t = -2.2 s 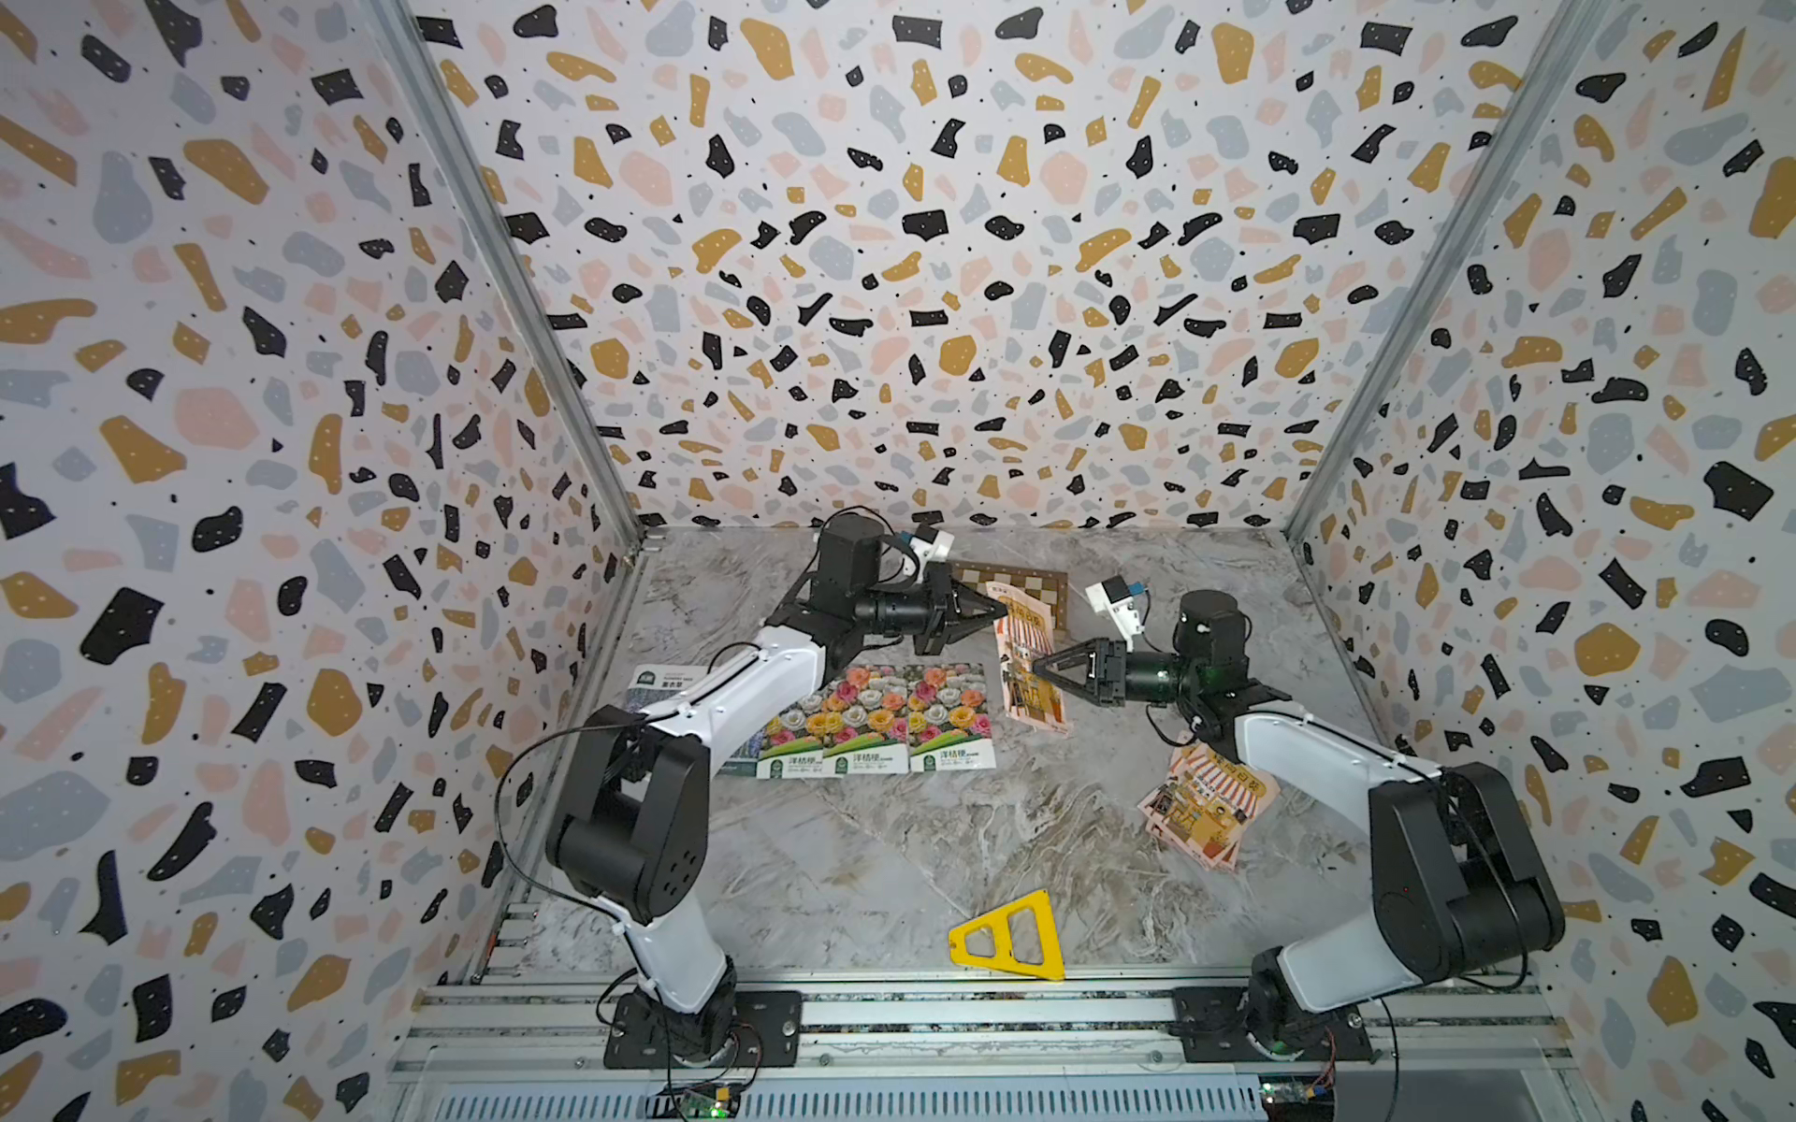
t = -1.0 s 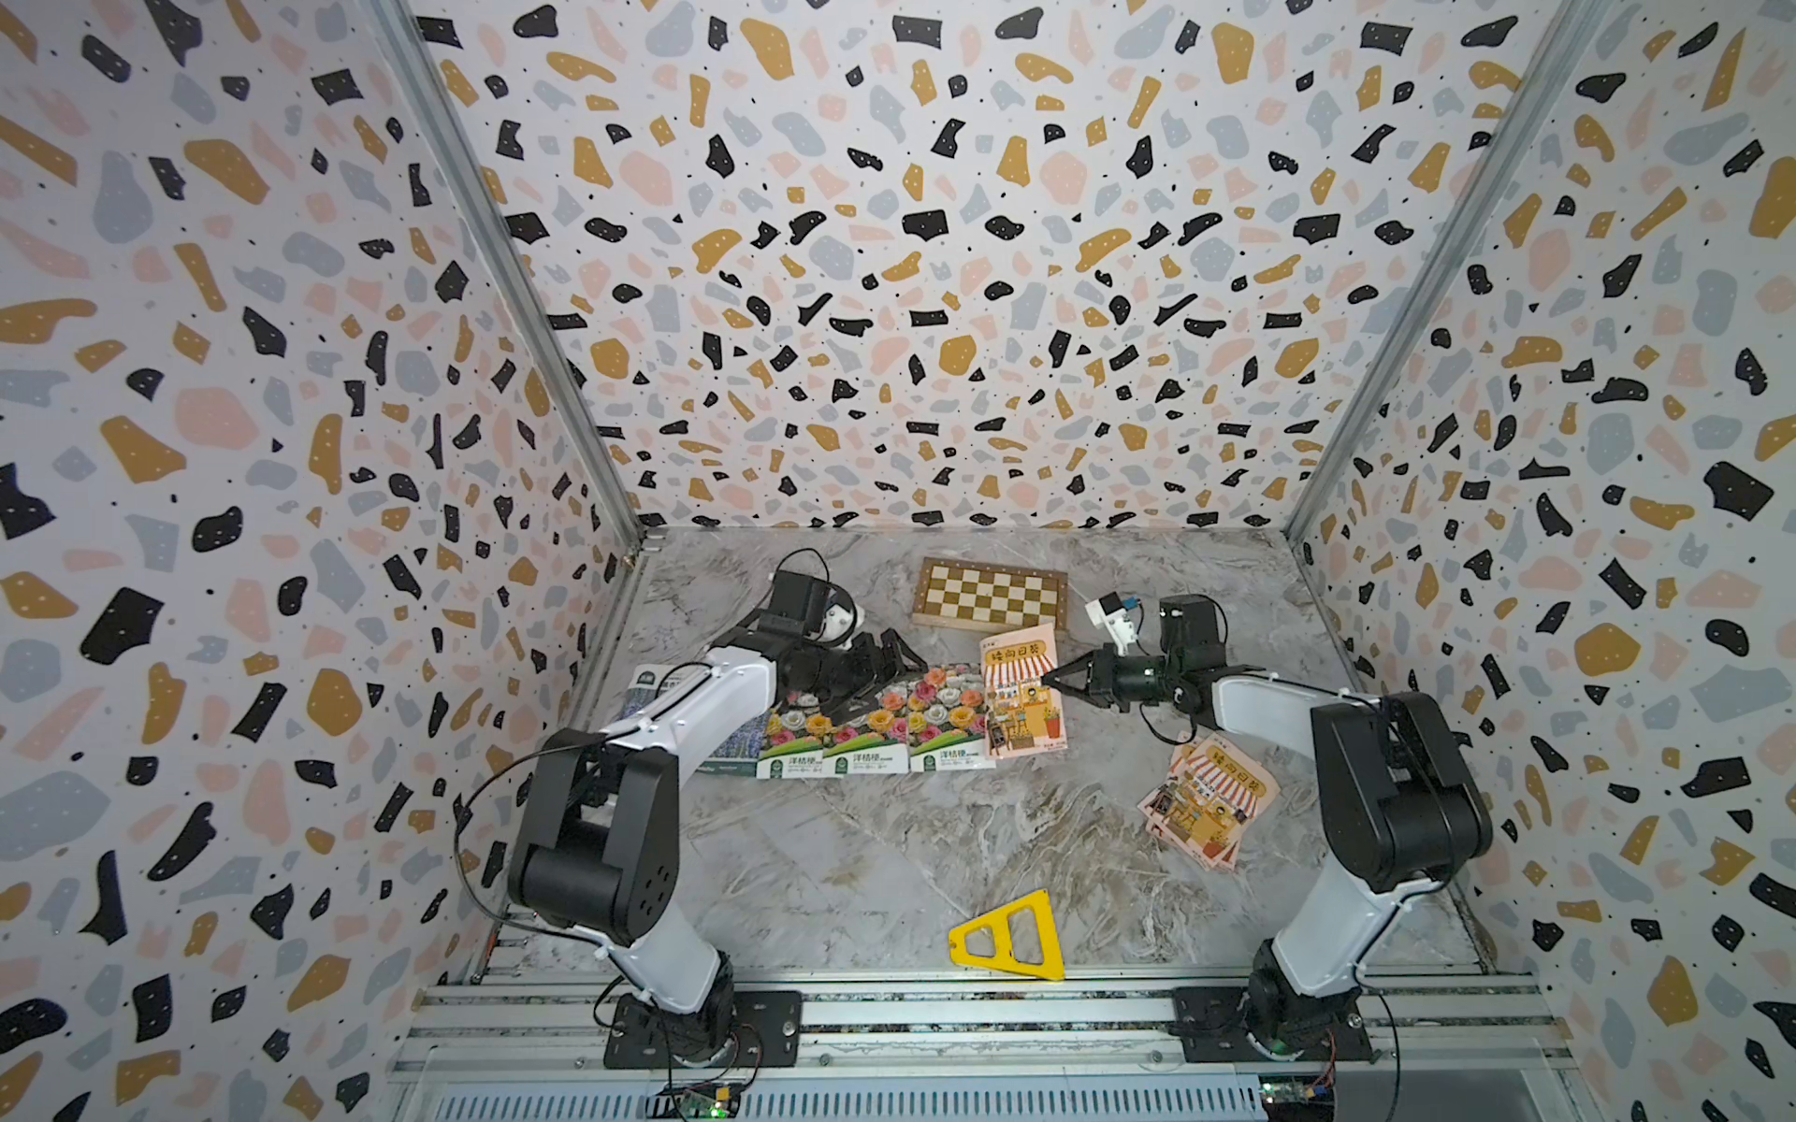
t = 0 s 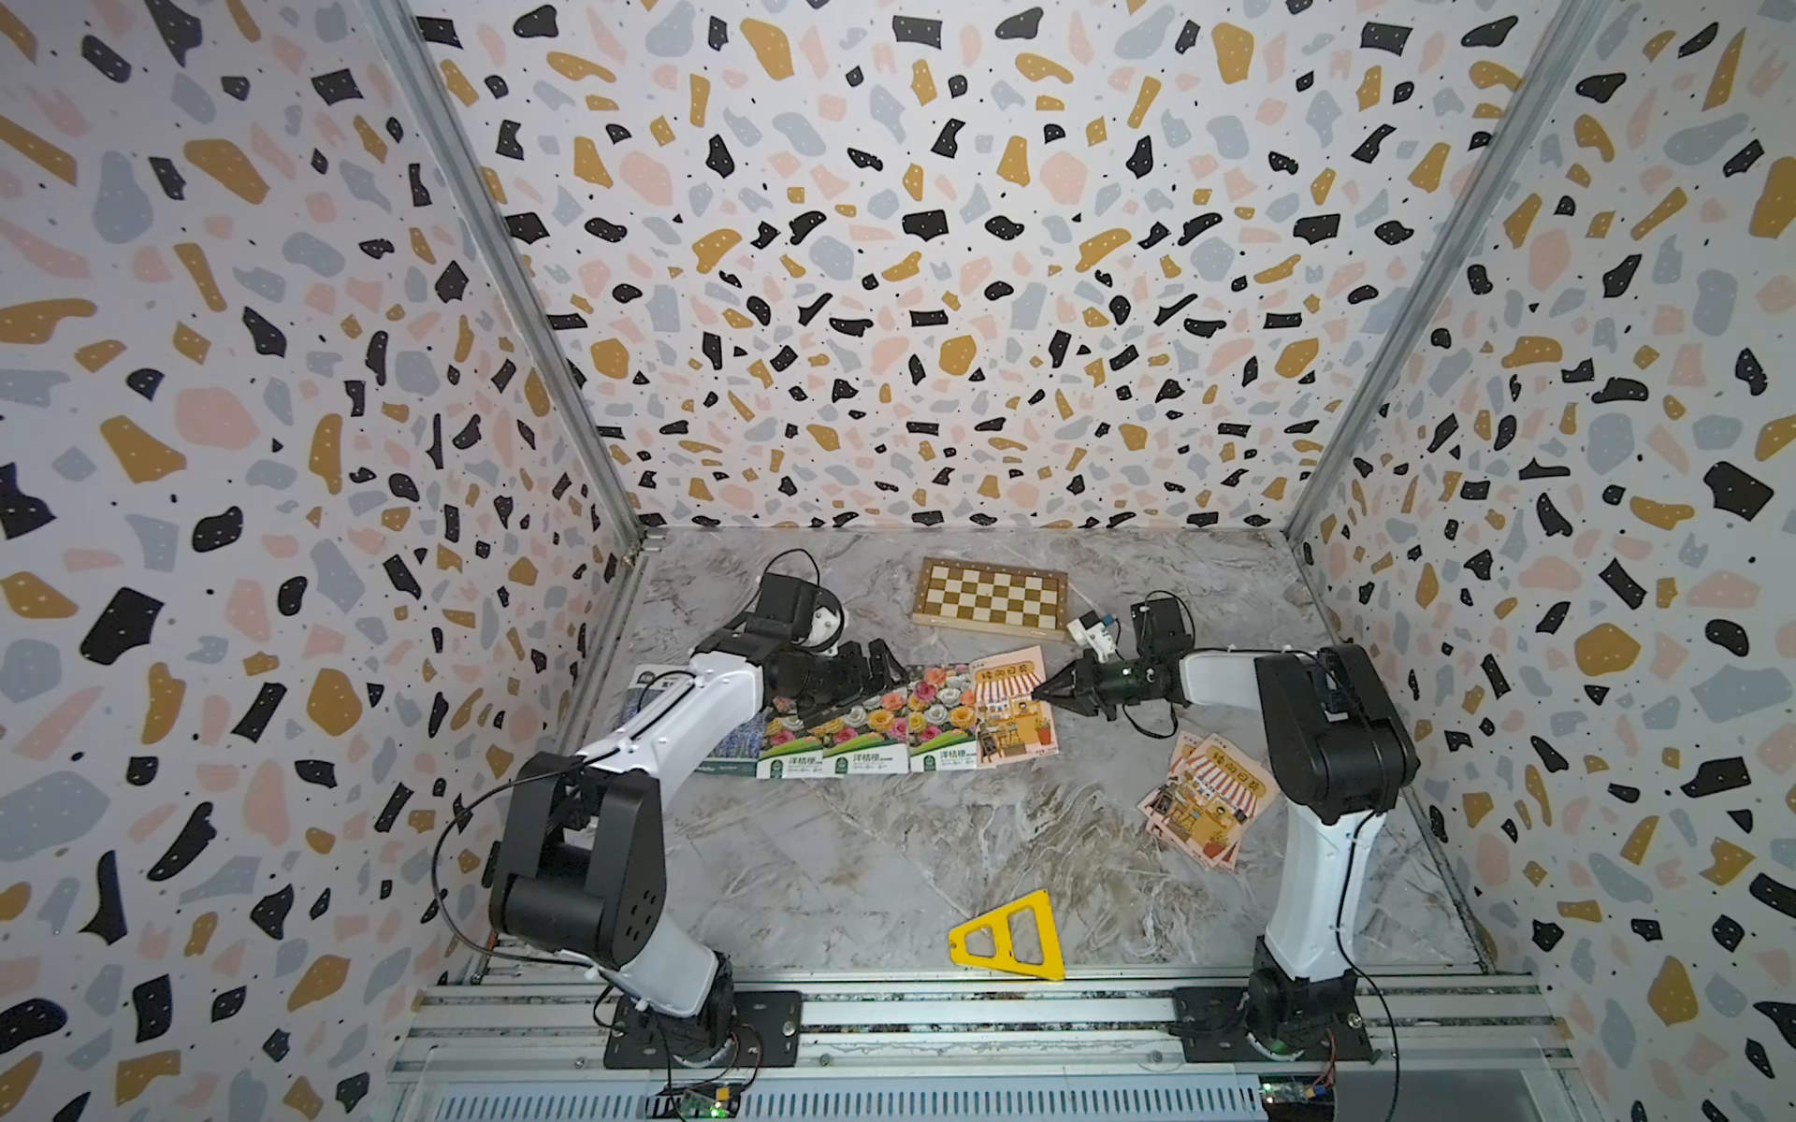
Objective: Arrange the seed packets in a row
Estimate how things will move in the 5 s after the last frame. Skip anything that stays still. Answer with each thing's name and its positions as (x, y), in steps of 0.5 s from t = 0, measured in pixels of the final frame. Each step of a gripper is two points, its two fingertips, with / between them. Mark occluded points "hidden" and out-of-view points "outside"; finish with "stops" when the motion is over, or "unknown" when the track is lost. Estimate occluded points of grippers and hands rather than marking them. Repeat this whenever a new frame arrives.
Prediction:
pink seed packet with striped awning: (1207, 802) (1207, 802) (1204, 803) (1190, 807) (1182, 814) (1184, 816) (1183, 809) (1161, 748) (1083, 640) (1065, 613) (1058, 611)
left gripper: (884, 642)/(909, 676) (884, 642)/(909, 676) (908, 656)/(935, 693) (1011, 716)/(1033, 757) (1097, 780)/(1116, 824) (1123, 796)/(1135, 823) (1136, 810)/(1139, 820) (1122, 754)/(1122, 760) (1049, 664)/(1049, 669) (1034, 644)/(1034, 649) (1028, 643)/(1026, 650)
right gripper: (1030, 690)/(1033, 696) (1086, 669)/(1091, 684) (1202, 710)/(1190, 732) (1194, 724)/(1180, 742) (1190, 726)/(1174, 746) (1193, 726)/(1176, 746) (1195, 723)/(1183, 744) (1198, 695)/(1220, 729) (1138, 666)/(1159, 702) (1102, 631)/(1117, 662) (1087, 622)/(1100, 646)

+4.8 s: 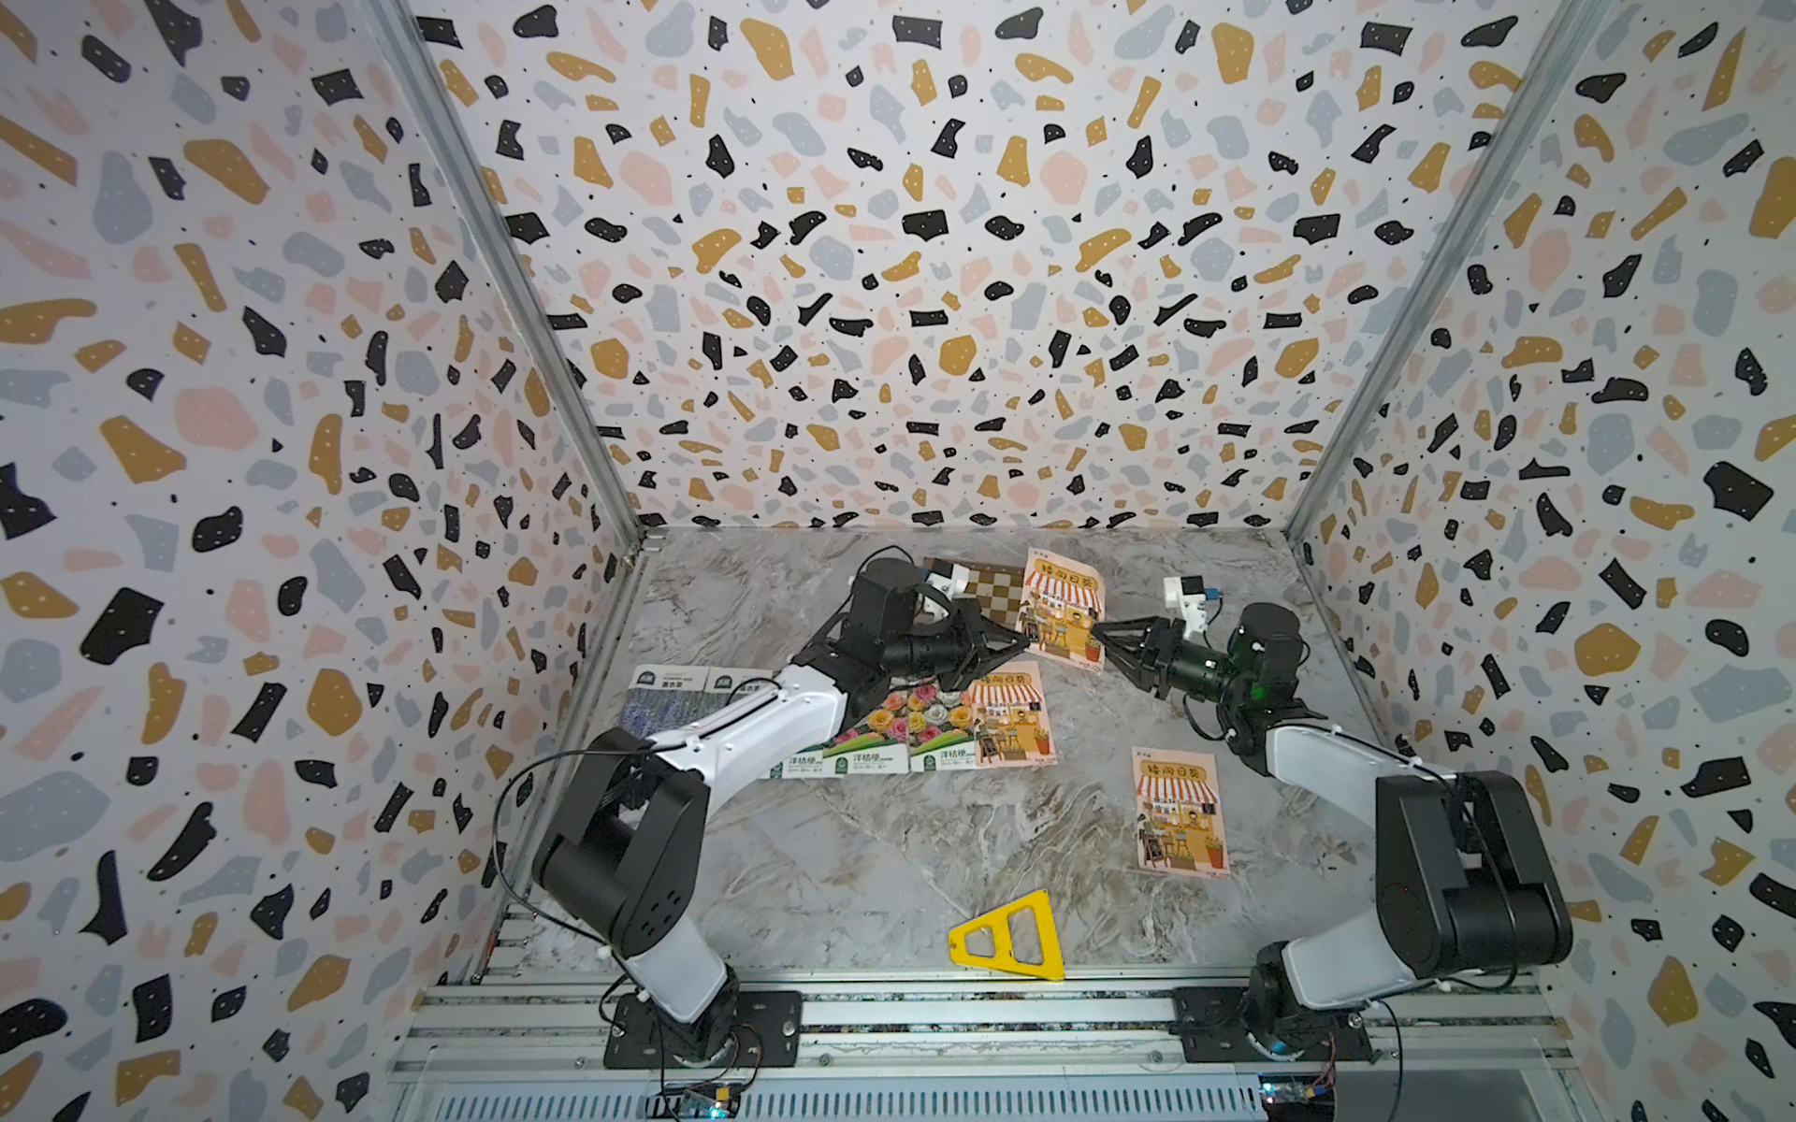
pink seed packet with striped awning: (1061, 609) (1055, 614) (1064, 626) (1075, 687) (1083, 693) (1086, 698) stops
left gripper: (1030, 640)/(1030, 645) (1024, 648)/(1021, 656) (943, 634)/(976, 662) (828, 637)/(848, 682) (828, 654)/(842, 701) (828, 654)/(842, 701) (828, 656)/(842, 701) (835, 661)/(849, 706) (874, 675)/(890, 720) (990, 715)/(1010, 758) (1084, 755)/(1098, 799)
right gripper: (1092, 626)/(1106, 654) (1080, 617)/(1092, 634) (1086, 623)/(1089, 628) (1094, 676)/(1094, 682) (1106, 682)/(1106, 687) (1103, 684)/(1106, 692) (1103, 682)/(1106, 696) (1136, 680)/(1132, 703) (1204, 726)/(1190, 749) (1206, 749)/(1189, 775) (1203, 752)/(1184, 780)

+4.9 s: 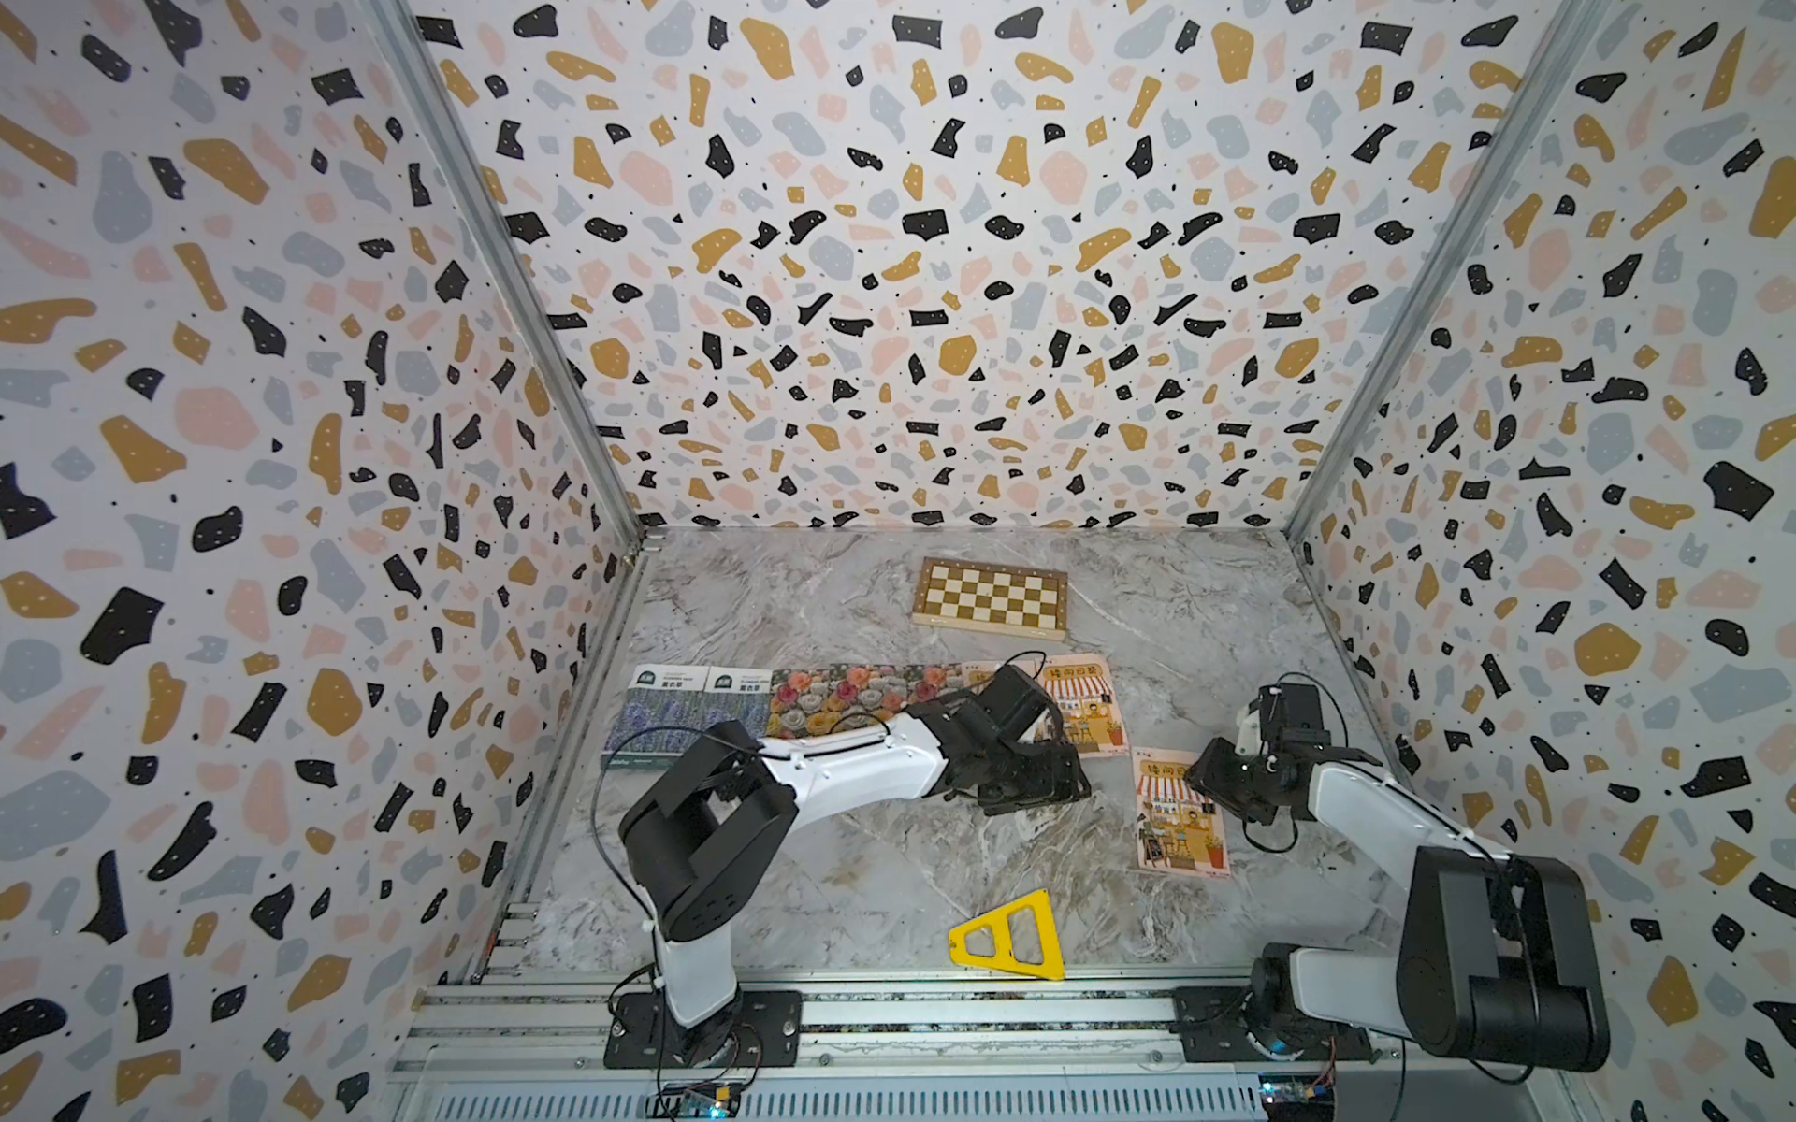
pink seed packet with striped awning: (1179, 811) (1179, 808) (1179, 808) (1179, 808) (1130, 759) (1053, 681) (1015, 645) (1013, 645) (1066, 643) (1134, 641) (1153, 676)
left gripper: (1075, 749)/(1089, 794) (1122, 777)/(1137, 819) (1145, 772)/(1159, 805) (1161, 780)/(1169, 797) (1111, 739)/(1113, 746) (1034, 665)/(1034, 670) (997, 631)/(997, 637) (994, 631)/(994, 639) (921, 627)/(928, 655) (827, 628)/(840, 682) (790, 662)/(797, 721)
right gripper: (1204, 752)/(1184, 780) (1198, 755)/(1181, 780) (1196, 756)/(1180, 780) (1195, 757)/(1179, 780) (1171, 718)/(1177, 742) (1107, 677)/(1122, 700) (1055, 645)/(1069, 664) (1042, 638)/(1050, 649) (1094, 631)/(1098, 638) (1162, 623)/(1165, 628) (1179, 655)/(1180, 661)

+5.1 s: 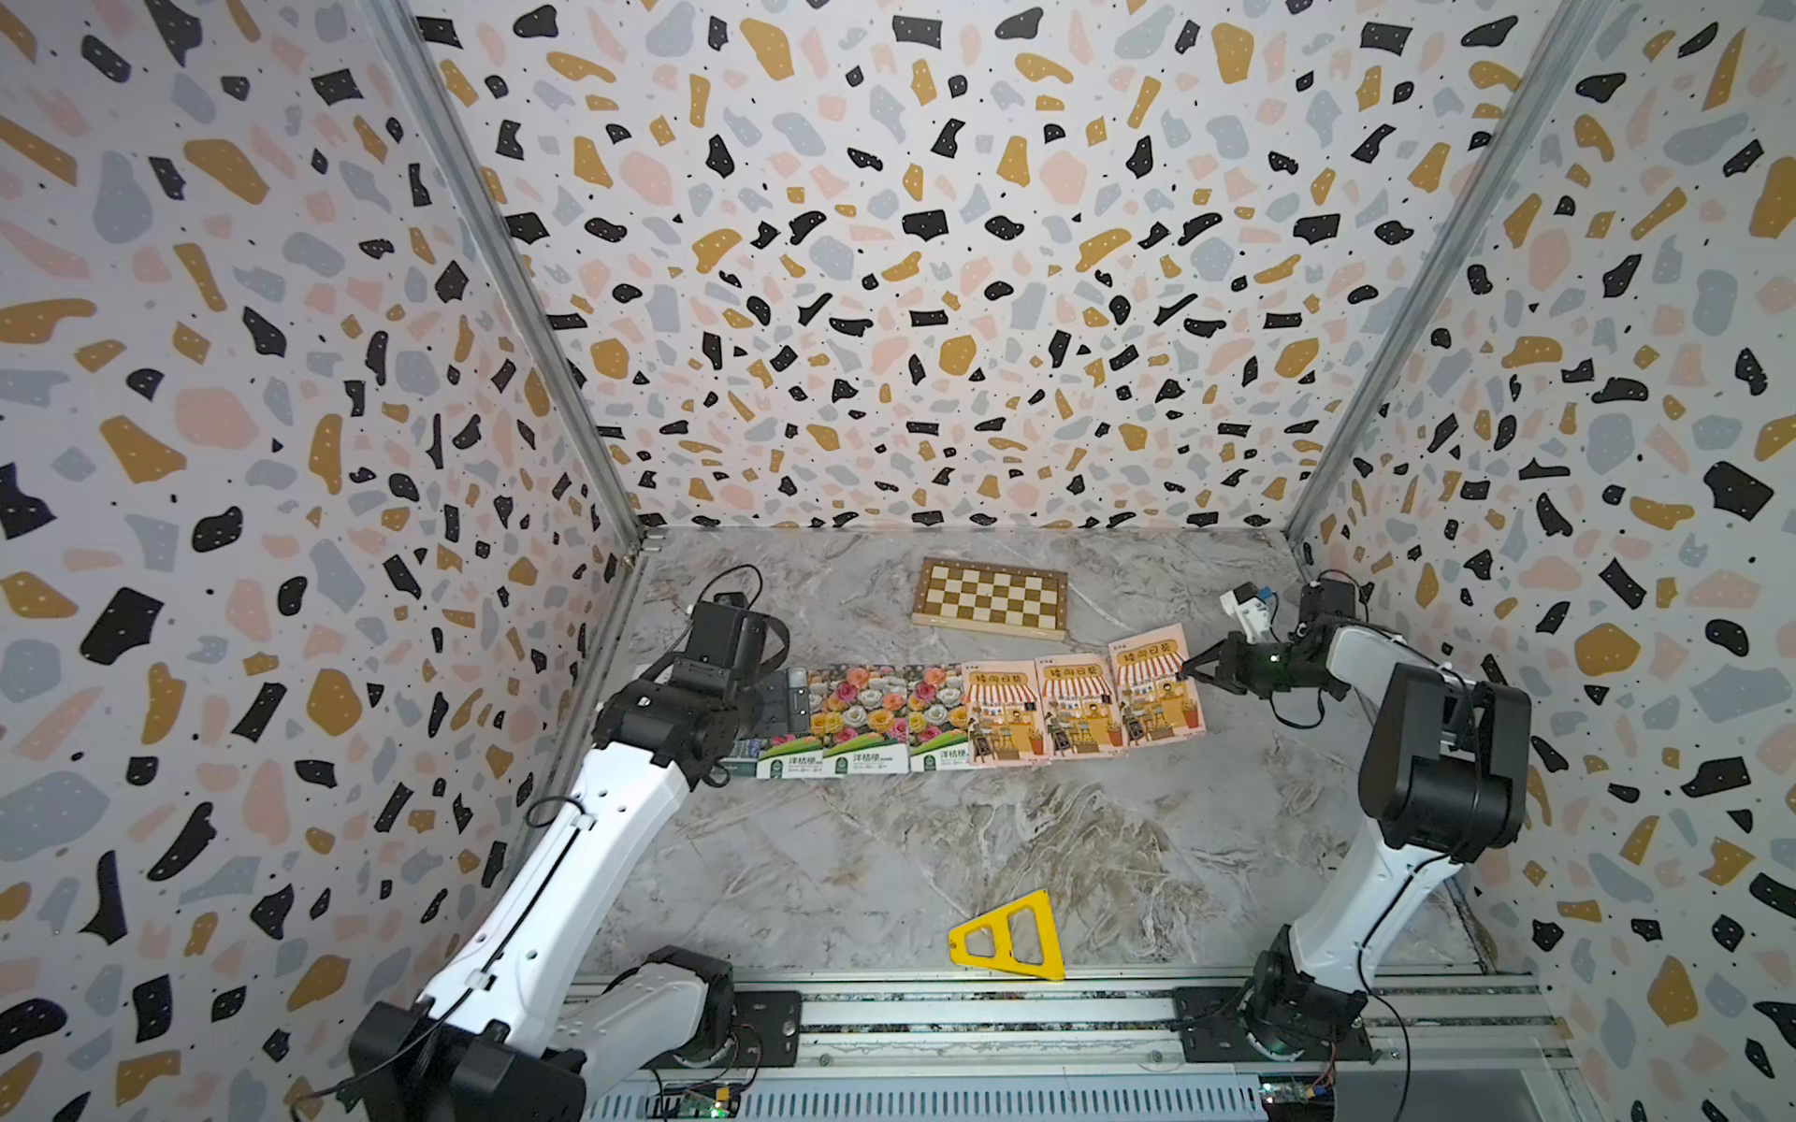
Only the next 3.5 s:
left gripper: (783, 670)/(789, 729) (789, 670)/(794, 729) (791, 672)/(794, 731) (781, 641)/(790, 700) (761, 610)/(776, 669) (656, 718)/(755, 709) (669, 720)/(779, 713) (683, 711)/(793, 710)
right gripper: (1181, 665)/(1181, 670) (1190, 670)/(1190, 676) (1179, 672)/(1181, 682) (1199, 635)/(1195, 660) (1214, 605)/(1201, 649) (1178, 660)/(1181, 698) (1168, 687)/(1251, 697) (1170, 695)/(1273, 703)

